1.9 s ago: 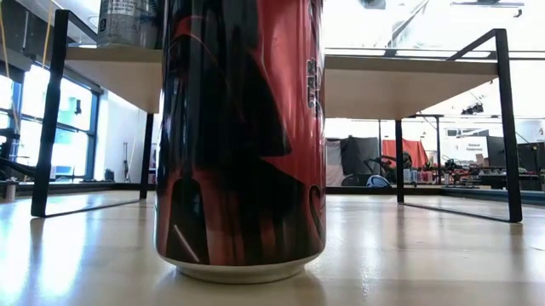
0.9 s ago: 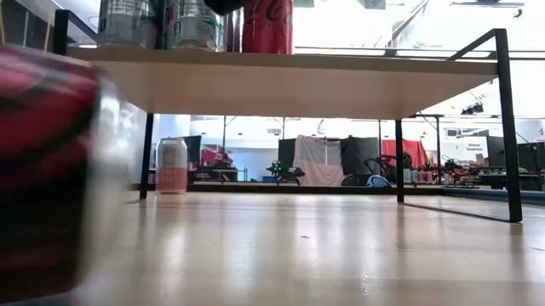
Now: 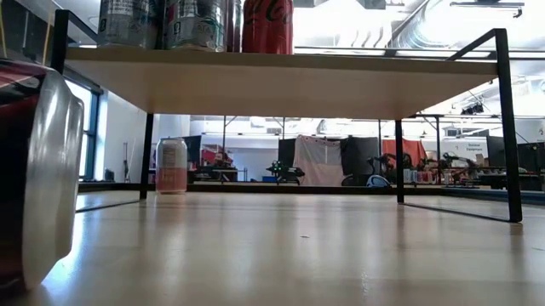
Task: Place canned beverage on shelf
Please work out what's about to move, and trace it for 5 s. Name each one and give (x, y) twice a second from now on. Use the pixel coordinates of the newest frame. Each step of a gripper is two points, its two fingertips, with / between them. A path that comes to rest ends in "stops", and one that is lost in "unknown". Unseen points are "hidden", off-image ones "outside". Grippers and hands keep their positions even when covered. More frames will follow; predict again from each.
red and black Star Wars Coca-Cola can: (17, 177) (19, 178) (20, 179) (26, 182) (163, 183) (264, 181) (265, 181) (252, 182) (239, 182) (252, 183) hidden
black robot gripper: outside outside outside (0, 89)/(62, 132) (245, 164)/(231, 143) (481, 226)/(367, 144) (441, 217)/(352, 139) (294, 181)/(292, 131) (146, 146)/(232, 122) (134, 220)/(221, 183) outside

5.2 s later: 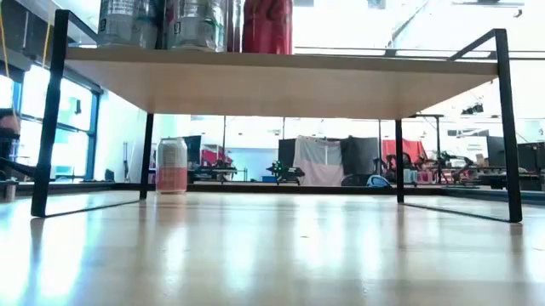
red and black Star Wars Coca-Cola can: hidden hidden (290, 7) (303, 5) (302, 17) (300, 17) (297, 17) (295, 16) (299, 15) (305, 15) (311, 15)

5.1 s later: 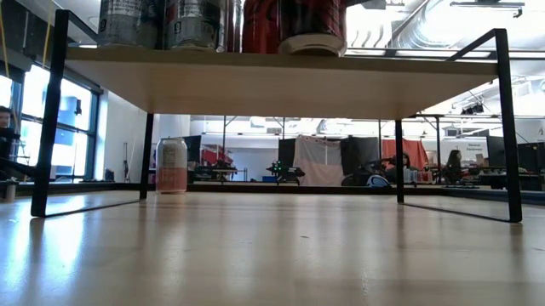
black robot gripper: outside outside outside outside outside outside outside outside outside (390, 27)/(394, 9) (363, 33)/(360, 8)

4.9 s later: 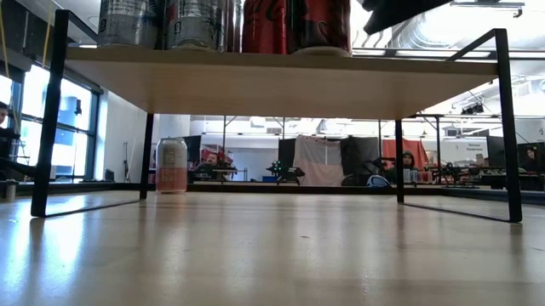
red and black Star Wars Coca-Cola can: (321, 15) (317, 15) (301, 15) (288, 15) (273, 15) (264, 15) (261, 15) (261, 15) (263, 15) stops
black robot gripper: (366, 31)/(364, 7) (348, 38)/(343, 12) (332, 34)/(330, 10) (315, 30)/(318, 12) (299, 30)/(304, 13) (290, 27)/(295, 10) outside outside outside outside outside

